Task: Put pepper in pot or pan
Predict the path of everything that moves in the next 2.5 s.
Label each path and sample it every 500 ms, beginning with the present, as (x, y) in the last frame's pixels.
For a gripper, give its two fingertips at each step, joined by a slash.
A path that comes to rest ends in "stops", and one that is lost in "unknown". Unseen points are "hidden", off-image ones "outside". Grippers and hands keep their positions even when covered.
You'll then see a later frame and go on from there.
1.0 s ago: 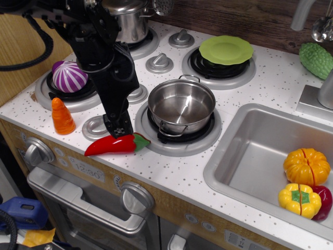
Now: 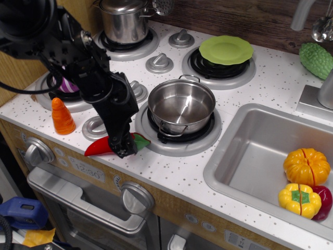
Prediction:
red chili pepper: (118, 144) (118, 145) (115, 143) (127, 99) (158, 85) (171, 97)
black robot gripper: (124, 157)/(125, 135) (119, 161)/(122, 142) (116, 159)/(119, 141) (132, 116)/(133, 99) (164, 101)/(164, 86) (177, 107)/(176, 94)

